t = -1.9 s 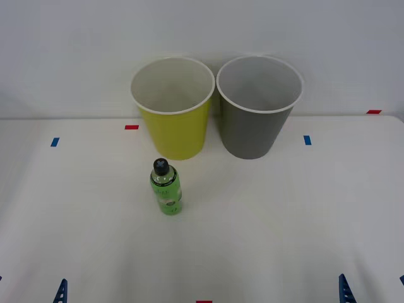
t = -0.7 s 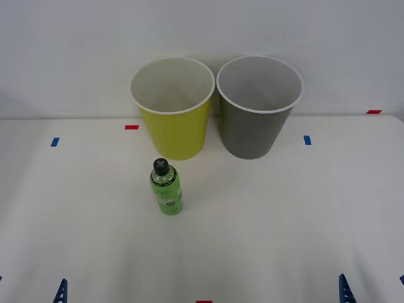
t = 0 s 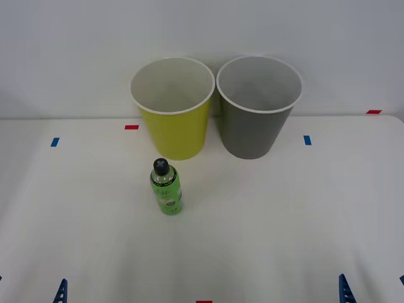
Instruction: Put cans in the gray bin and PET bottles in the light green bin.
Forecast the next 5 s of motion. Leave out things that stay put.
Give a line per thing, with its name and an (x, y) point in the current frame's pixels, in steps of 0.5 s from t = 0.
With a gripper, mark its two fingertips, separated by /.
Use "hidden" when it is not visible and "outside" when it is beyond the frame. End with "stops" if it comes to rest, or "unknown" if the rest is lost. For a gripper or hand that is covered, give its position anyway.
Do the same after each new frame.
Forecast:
robot's left gripper: (61, 283)/(1, 279) (61, 283)/(1, 279) (61, 283)/(1, 279) (61, 283)/(1, 279) (61, 283)/(1, 279) (86, 282)/(33, 266) (117, 267)/(78, 236) (143, 242)/(109, 209) (164, 229)/(134, 196) (176, 213)/(147, 184) (185, 200)/(156, 172)

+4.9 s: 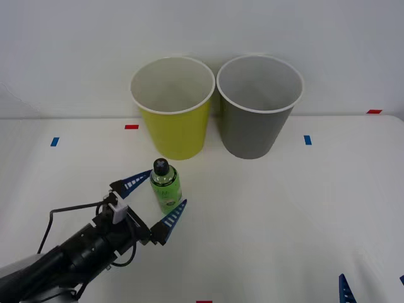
green PET bottle with black cap: (167, 187) (167, 187) (171, 187) (176, 187) (182, 183) (190, 164) (176, 138) (134, 83) (109, 39) (117, 15) (142, 13)
robot's left gripper: (184, 202)/(154, 174) (195, 194)/(166, 167) (190, 185)/(173, 170) (186, 180)/(180, 174) (198, 174)/(192, 167) (211, 158)/(204, 150) (196, 130)/(189, 122) (155, 63)/(146, 57) (126, 17)/(116, 14) outside outside

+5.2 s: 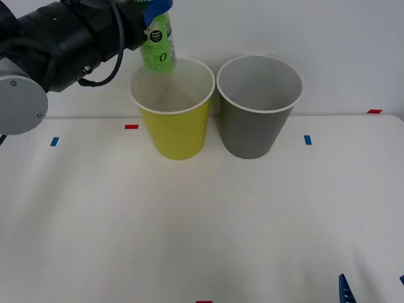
green PET bottle with black cap: (153, 15) (158, 20) (163, 23) (168, 25) (169, 26) (182, 91) (186, 109) (184, 111) (181, 113) (179, 115) (181, 116)
robot's left gripper: outside outside (174, 5)/(166, 2) (182, 7)/(174, 4) (182, 7)/(173, 4) (199, 12)/outside (201, 9)/outside (185, 17)/outside (141, 62)/(100, 41) (115, 96)/(73, 80) (110, 113)/(69, 103)

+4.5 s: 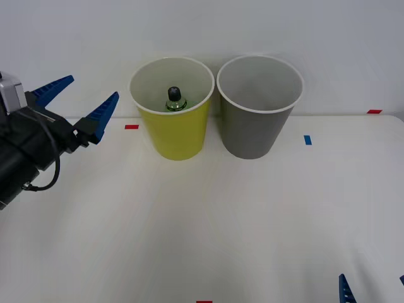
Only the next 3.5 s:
robot's left gripper: (114, 97)/(73, 82) (110, 114)/(69, 105) (102, 126)/(58, 117) (94, 169)/(47, 161) (91, 212)/(41, 204) (77, 259)/(19, 253) (73, 275)/(13, 273) (73, 276)/(13, 273)

